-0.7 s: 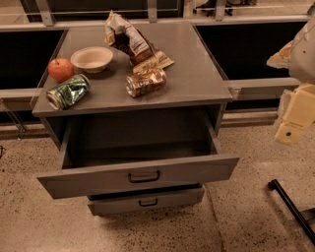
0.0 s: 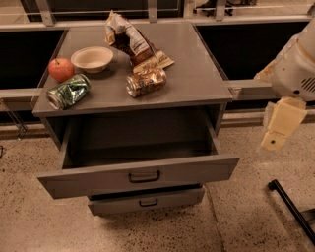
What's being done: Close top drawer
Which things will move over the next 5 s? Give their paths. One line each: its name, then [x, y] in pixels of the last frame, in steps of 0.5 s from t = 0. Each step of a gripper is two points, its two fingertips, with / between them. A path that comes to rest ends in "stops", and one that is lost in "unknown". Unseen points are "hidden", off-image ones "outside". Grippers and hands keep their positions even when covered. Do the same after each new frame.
gray drawer with black handle: [139, 154] [139, 154] [139, 154] [139, 154] [139, 154] [139, 154] [138, 152] [138, 149] [138, 145] [137, 141] [137, 137]
white robot gripper with yellow fingers: [255, 78]/[267, 148] [236, 117]/[243, 182] [217, 156]/[220, 215] [213, 171]/[215, 199] [207, 182]/[207, 186] [199, 185]/[199, 189] [195, 183]/[194, 186] [191, 177]/[190, 180] [184, 170]/[183, 174] [178, 164]/[178, 168] [175, 160]/[174, 164]

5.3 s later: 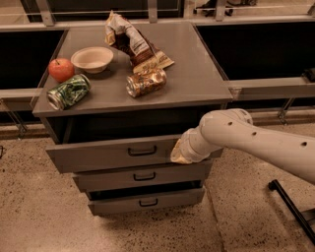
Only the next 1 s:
gray drawer with black handle: [136, 135] [136, 133] [136, 128]
white robot gripper with yellow fingers: [172, 156]/[172, 160] [172, 151]/[173, 166] [173, 137]/[178, 186]

